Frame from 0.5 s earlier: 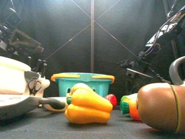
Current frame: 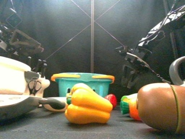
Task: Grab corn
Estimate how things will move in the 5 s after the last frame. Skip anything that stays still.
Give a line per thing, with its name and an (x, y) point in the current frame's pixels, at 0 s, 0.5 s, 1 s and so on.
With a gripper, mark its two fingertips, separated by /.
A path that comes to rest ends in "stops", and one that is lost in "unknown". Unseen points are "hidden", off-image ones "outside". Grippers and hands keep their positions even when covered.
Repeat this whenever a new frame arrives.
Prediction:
left gripper: (43, 49)/(41, 52) (51, 45)/(49, 49) (60, 41)/(58, 45) (68, 46)/(65, 51) (75, 59)/(71, 62) (77, 64)/(73, 66) (75, 64)/(72, 65) (74, 61)/(71, 62) (78, 59)/(75, 60) (81, 59)/(78, 60) (81, 61)/(78, 62)
right gripper: (129, 88)/(123, 85) (127, 87)/(121, 85) (125, 87)/(120, 84) (125, 87)/(120, 84) (127, 88)/(122, 85) (128, 88)/(123, 85) (128, 87)/(124, 84) (128, 84)/(125, 82) (131, 78)/(129, 76) (135, 83)/(130, 81) (138, 100)/(130, 95)

